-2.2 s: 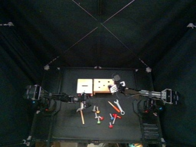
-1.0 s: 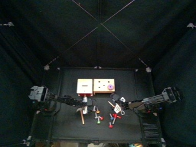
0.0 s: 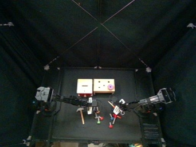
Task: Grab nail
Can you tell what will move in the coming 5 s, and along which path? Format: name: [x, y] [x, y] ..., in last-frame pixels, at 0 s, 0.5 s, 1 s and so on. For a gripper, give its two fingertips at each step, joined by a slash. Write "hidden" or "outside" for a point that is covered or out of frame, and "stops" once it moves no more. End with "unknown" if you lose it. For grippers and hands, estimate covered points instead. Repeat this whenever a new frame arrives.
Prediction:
yellow-headed toy bolt: [98, 110] [98, 110] [98, 110] [99, 110] [97, 109] [93, 110] [92, 110] [93, 109] stops
left gripper: [96, 105]/[95, 111] [96, 106]/[95, 112] [96, 107]/[96, 111] [98, 106]/[98, 109] [96, 107]/[96, 109] [92, 107]/[92, 110] [92, 107]/[92, 110] [92, 106]/[92, 109] [90, 102]/[90, 106] [85, 100]/[86, 105] [83, 98]/[85, 102]
right gripper: [112, 108]/[115, 104] [112, 108]/[115, 104] [111, 108]/[115, 104] [111, 108]/[115, 104] [111, 108]/[115, 104] [111, 108]/[114, 103] [110, 108]/[113, 103] [108, 108]/[112, 103] [102, 103]/[105, 99] [94, 94]/[97, 91] [89, 89]/[92, 86]

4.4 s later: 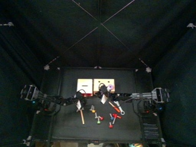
red wooden drawer: [85, 91] [85, 91] [85, 91] [85, 91] [85, 91] [85, 91] [85, 91] [85, 91] [85, 92] [85, 94] [85, 96]
left gripper: [85, 100]/[87, 105] [84, 99]/[85, 103] [82, 97]/[84, 101] [84, 97]/[86, 100] [84, 96]/[87, 99] [84, 96]/[87, 99] [85, 97]/[86, 98] [85, 97]/[86, 98] [85, 98]/[86, 99] [84, 100]/[86, 101] [84, 102]/[86, 104]
right gripper: [96, 95]/[99, 91] [90, 90]/[93, 87] [85, 85]/[87, 83] [86, 86]/[88, 84] stops

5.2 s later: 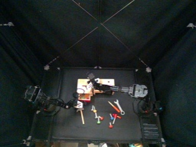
left gripper: [84, 103]/[86, 104] [85, 104]/[86, 105] [84, 105]/[86, 107] [83, 104]/[85, 109] [80, 103]/[81, 109] [78, 102]/[78, 108] [77, 101]/[77, 108] [76, 100]/[76, 107] stops
right gripper: [87, 87]/[89, 84] [87, 87]/[89, 84] [87, 87]/[89, 84] [86, 87]/[88, 84] [88, 91]/[90, 87] [91, 101]/[94, 97] [92, 109]/[95, 104] [91, 111]/[94, 107] [91, 111]/[93, 108] [92, 111]/[93, 109] [91, 108]/[92, 107]

